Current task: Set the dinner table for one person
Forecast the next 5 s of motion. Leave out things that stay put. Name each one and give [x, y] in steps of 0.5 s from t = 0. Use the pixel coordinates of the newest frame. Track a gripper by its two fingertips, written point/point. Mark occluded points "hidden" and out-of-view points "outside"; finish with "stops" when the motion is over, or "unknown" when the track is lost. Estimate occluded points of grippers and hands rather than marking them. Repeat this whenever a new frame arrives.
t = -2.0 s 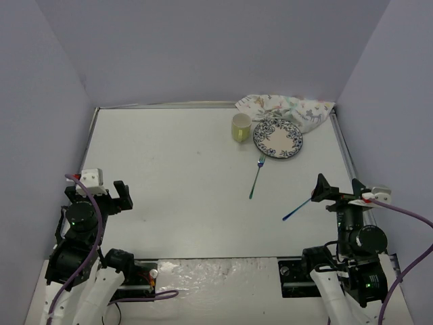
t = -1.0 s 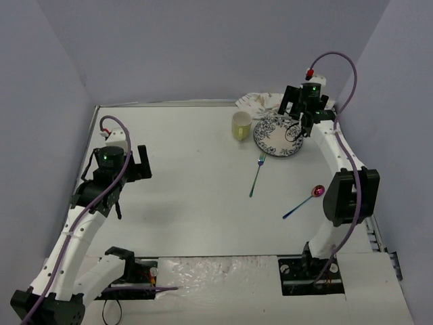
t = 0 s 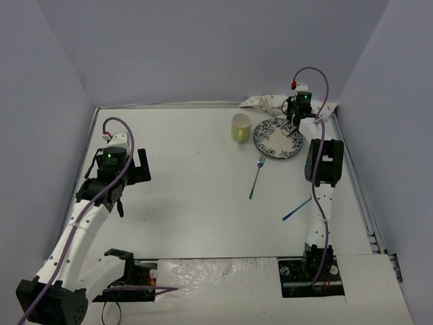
animal-print cloth placemat: [290, 108] [262, 97] [198, 112] [185, 174] [179, 203] [179, 203] [180, 198] [179, 190] [177, 189] [173, 186] [173, 185]
robot's left gripper: [121, 173]/[146, 169] [119, 172]/[145, 168] [105, 175]/[132, 169] [105, 205]/[129, 195] [131, 205]/[153, 196] [133, 218]/[152, 204] [139, 212]/[150, 204] [139, 207]/[148, 199] [137, 206]/[146, 199] [125, 200]/[133, 192] [124, 185]/[138, 171]
robot's right gripper: [290, 112]/[291, 112] [282, 68]/[282, 68] [194, 91]/[195, 91] [189, 216]/[198, 199] [212, 175]/[230, 164] [214, 174]/[231, 165] [215, 168]/[215, 168] [210, 134]/[212, 132] [220, 159]/[237, 150] [217, 159]/[235, 151] [215, 167]/[230, 159]

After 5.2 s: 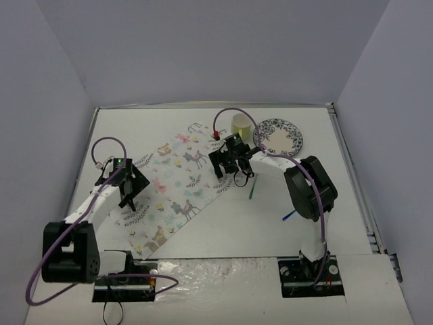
animal-print cloth placemat: [173, 185] [172, 180] [170, 172] stops
robot's left gripper: [132, 197]/[146, 184] [134, 190]/[145, 179] [129, 181]/[140, 169] [129, 180]/[141, 166] [145, 145]/[162, 137] [169, 150]/[186, 145] [176, 144]/[192, 140] [178, 140]/[193, 136] [163, 119]/[184, 115] [108, 155]/[134, 150] [111, 178]/[137, 173]
robot's right gripper: [217, 173]/[232, 166] [216, 163]/[223, 160] [212, 150]/[219, 146] [211, 148]/[220, 144] [215, 117]/[236, 107] [254, 152]/[279, 146] [263, 167]/[287, 164] [263, 167]/[287, 166] [261, 165]/[284, 166] [278, 148]/[297, 157] [290, 154]/[301, 167]

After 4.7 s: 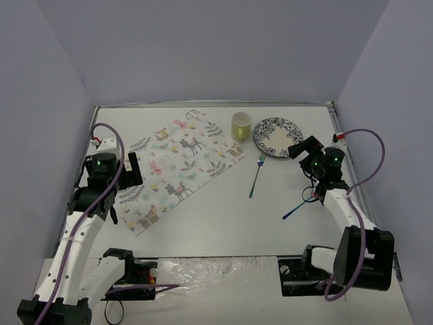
blue floral plate: [278, 138] [278, 138] [278, 138] [278, 138] [278, 138] [284, 142] [279, 127] [219, 134] [183, 159] [170, 164] [170, 164]
robot's right gripper: [289, 150]/[304, 162] [289, 154]/[298, 167] [289, 146]/[294, 157] [291, 141]/[295, 152] [293, 149]/[293, 150] [299, 156]/[299, 156] [306, 136]/[306, 136] [242, 137]/[242, 137] [195, 161]/[195, 161] [190, 159]/[190, 159] [190, 161]/[190, 161]

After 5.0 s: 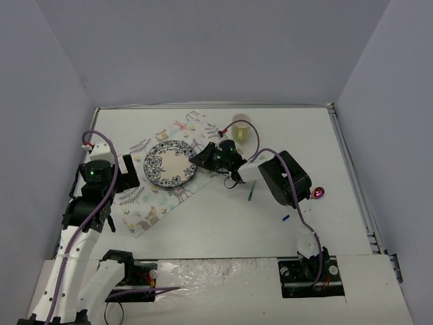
robot's right gripper: [190, 161]/[190, 161] [189, 162]/[191, 164] [192, 155]/[203, 159] [216, 142]/[234, 142] [231, 143]/[254, 143] [233, 140]/[251, 141] [242, 138]/[253, 139] [238, 135]/[246, 135] [237, 132]/[242, 133] stops

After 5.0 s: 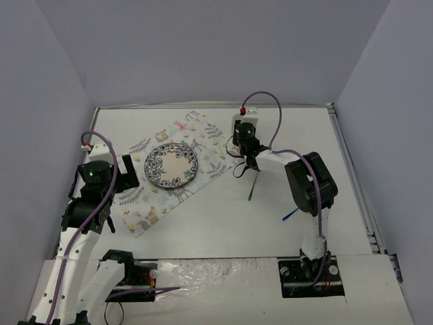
yellow mug: [242, 127] [242, 127] [236, 127] [230, 127] [217, 118] [201, 112] [197, 110] [196, 112] stops
robot's right gripper: [239, 132]/[243, 132] [241, 132]/[242, 132] [241, 132]/[243, 132] [234, 128]/[236, 127] [219, 111]/[221, 110] [205, 112]/[206, 112] [200, 111]/[202, 110] [198, 114]/[200, 113] [197, 118]/[206, 112] [225, 105]/[245, 100] [250, 153]/[269, 154]

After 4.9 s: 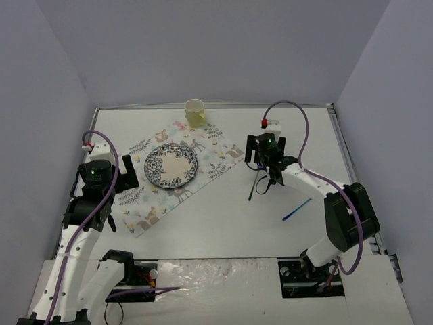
iridescent fork: [256, 177] [256, 177] [256, 177] [244, 173] [193, 176] [146, 190] [139, 195] stops
robot's left gripper: [106, 178]/[133, 173] [106, 179]/[132, 173] [105, 179]/[132, 173] [105, 179]/[132, 173] [98, 185]/[125, 178] [73, 199]/[104, 188] [74, 203]/[105, 192] [74, 204]/[105, 193] [75, 203]/[106, 193] [88, 198]/[117, 190] [107, 185]/[134, 179]
robot's right gripper: [250, 153]/[269, 154] [254, 171]/[265, 172] [256, 175]/[260, 175] [253, 177]/[253, 177] [181, 158]/[181, 158] [140, 189]/[140, 189] [135, 194]/[135, 194] [133, 194]/[133, 194] [129, 196]/[135, 192] [175, 170]/[194, 166] [261, 173]/[282, 182]

